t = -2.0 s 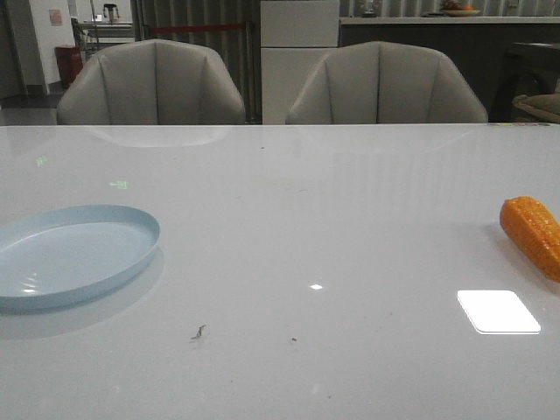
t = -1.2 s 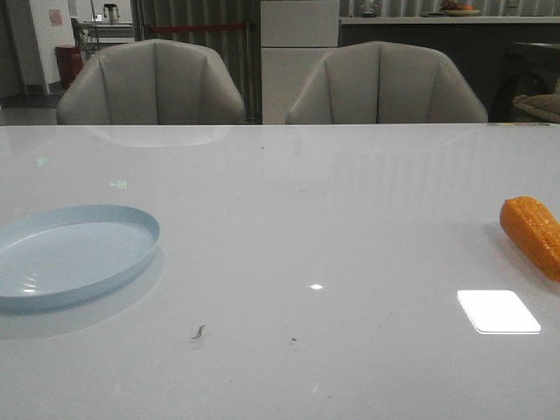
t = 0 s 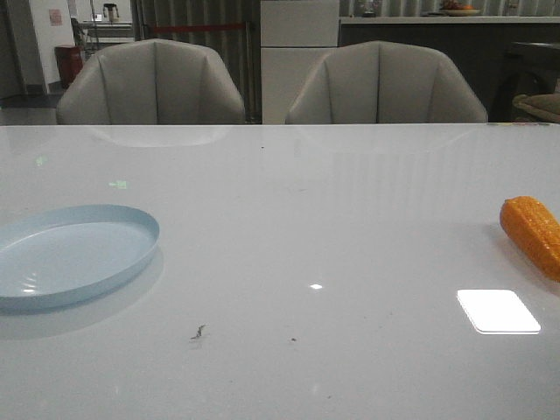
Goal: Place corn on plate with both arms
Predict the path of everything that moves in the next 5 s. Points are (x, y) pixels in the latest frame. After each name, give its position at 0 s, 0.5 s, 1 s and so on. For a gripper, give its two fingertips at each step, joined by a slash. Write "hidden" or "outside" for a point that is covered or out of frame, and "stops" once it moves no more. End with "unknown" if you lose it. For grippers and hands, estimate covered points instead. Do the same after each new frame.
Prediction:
light blue plate: (64, 255) (64, 255) (64, 255) (64, 255) (64, 255) (64, 255) (72, 250) (119, 219) (227, 212) (292, 225) (303, 262)
robot's left gripper: outside outside outside outside outside/(31, 218) outside/(17, 248) outside (23, 193)/(34, 190) (136, 170)/(146, 165) (215, 242)/(225, 239) (215, 229)/(242, 220)

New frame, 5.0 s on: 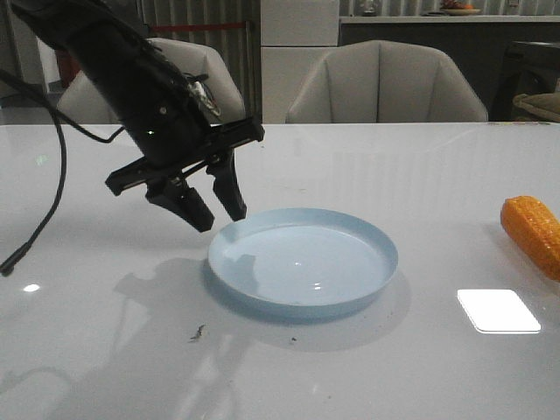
orange corn cob: (538, 239) (538, 239) (538, 239) (538, 239) (534, 240) (467, 190) (383, 128) (311, 147) (294, 161) (277, 175) (289, 161)
robot's left gripper: (215, 232)/(242, 223) (170, 123)/(194, 122) outside outside outside stops
robot's right gripper: outside outside (554, 167)/outside (541, 214)/outside (512, 238)/outside (514, 237)/outside (383, 109)/(420, 108) (265, 201)/(301, 192) (269, 263)/(306, 250) (252, 186)/(290, 178) (263, 142)/(302, 135)

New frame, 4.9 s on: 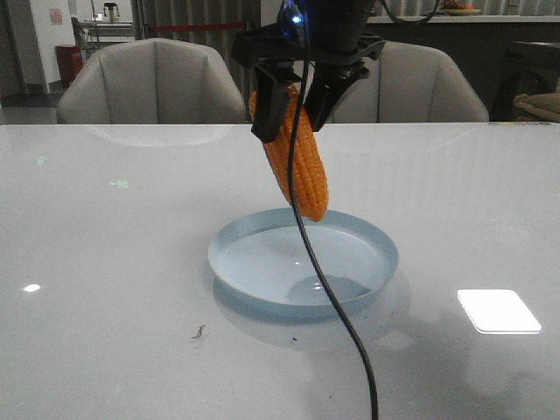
orange corn cob: (291, 152) (277, 213) (283, 218) (294, 222) stops
robot's right gripper: (263, 140)/(302, 133) (268, 152)/(307, 144) (284, 160)/(322, 151) outside outside outside outside outside stops

